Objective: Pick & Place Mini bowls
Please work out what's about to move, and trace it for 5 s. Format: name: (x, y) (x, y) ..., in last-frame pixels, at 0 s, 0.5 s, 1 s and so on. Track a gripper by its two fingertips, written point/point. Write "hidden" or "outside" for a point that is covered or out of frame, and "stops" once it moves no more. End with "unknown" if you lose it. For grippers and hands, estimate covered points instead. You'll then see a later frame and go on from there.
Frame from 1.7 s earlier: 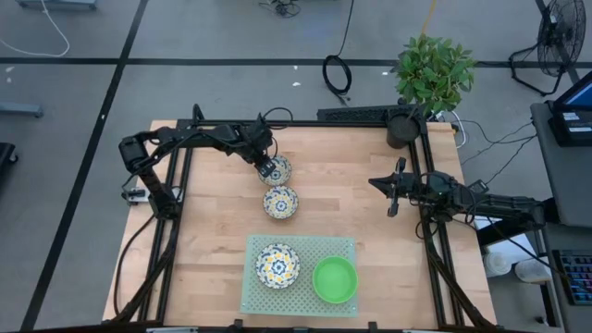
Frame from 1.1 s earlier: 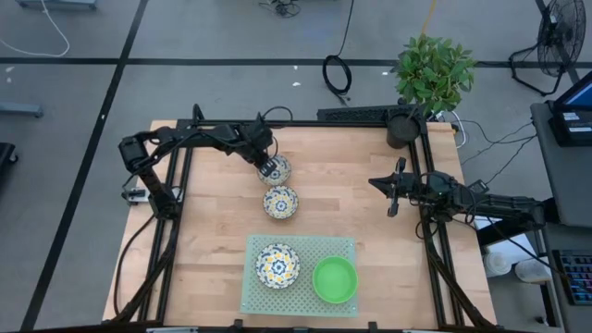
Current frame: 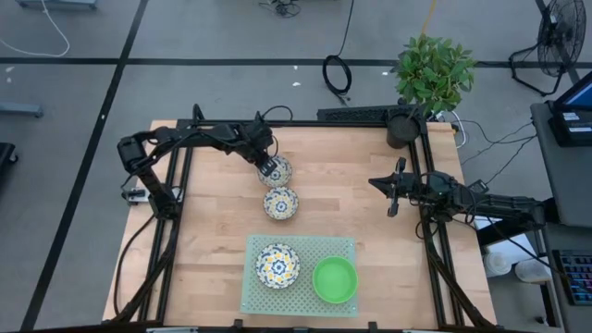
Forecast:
floral patterned mini bowl: (276, 171) (276, 172) (273, 181) (270, 192) (266, 203) (267, 235) (269, 265) (274, 265) stops
robot's left gripper: (267, 161)/(267, 162) (267, 162)/(267, 162) (266, 150)/(266, 150) (265, 152)/(265, 153) (268, 180)/(268, 180) (275, 214)/(275, 214) (276, 243)/(276, 243) (282, 244)/(282, 244) (285, 246)/(285, 246) (285, 248)/(285, 248) (286, 242)/(284, 251)

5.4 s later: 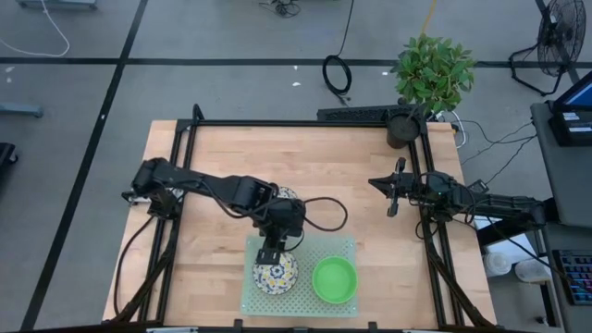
robot's left gripper: (287, 239)/(284, 251) (283, 201)/(283, 213) (275, 168)/(277, 180) (275, 167)/(277, 177) (273, 177)/(275, 186) (272, 188)/(274, 196) (266, 189)/(270, 196) (264, 184)/(268, 192) (267, 180)/(270, 189) (266, 184)/(269, 191) (267, 189)/(270, 197)

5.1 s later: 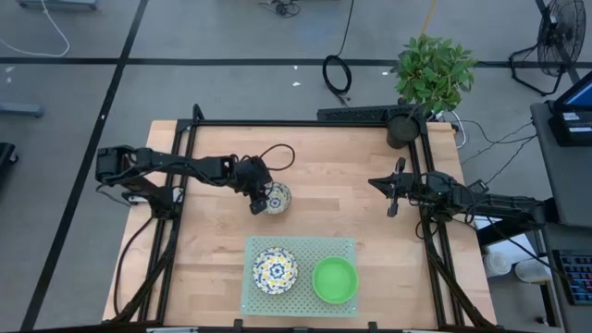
robot's left gripper: (267, 190)/(269, 198) (267, 189)/(269, 198) (270, 188)/(272, 196) (265, 181)/(268, 189) (262, 179)/(265, 188) (260, 183)/(263, 191) (264, 183)/(268, 191) (265, 187)/(269, 194) (267, 188)/(269, 190) (268, 187)/(268, 188) (270, 176)/(270, 176)

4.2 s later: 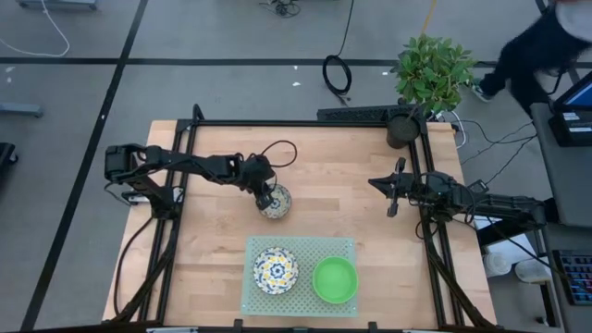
floral patterned mini bowl: (275, 202) (274, 192) (272, 183) (271, 173) (270, 205) (269, 237) (270, 256) (271, 267) (272, 271) stops
robot's left gripper: (269, 188)/(269, 189) (268, 187)/(268, 187) (266, 168)/(266, 168) (266, 156)/(266, 156) (266, 186)/(266, 186) (272, 224)/(272, 224) (277, 242)/(277, 242) (276, 251)/(276, 252) (277, 250)/(277, 250) (276, 247)/(276, 247) (278, 252)/(278, 252)

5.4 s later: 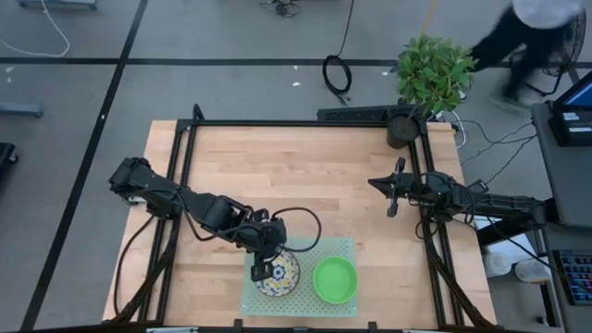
robot's left gripper: (277, 253)/(277, 253) (277, 251)/(277, 258) (281, 249)/(281, 259) (280, 243)/(280, 253) (260, 210)/(258, 221) (215, 175)/(211, 188) (173, 163)/(168, 176) (186, 178)/(183, 189) (212, 180)/(211, 191) (214, 166)/(214, 178) (189, 158)/(188, 169)

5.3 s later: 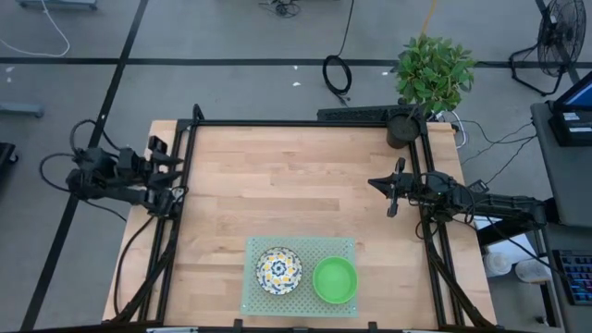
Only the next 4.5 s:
robot's left gripper: (185, 161)/(184, 172) (206, 172)/(205, 182) (209, 180)/(208, 190) (220, 188)/(218, 198) (221, 186)/(220, 195) (227, 183)/(226, 192) (229, 184)/(228, 192) stops

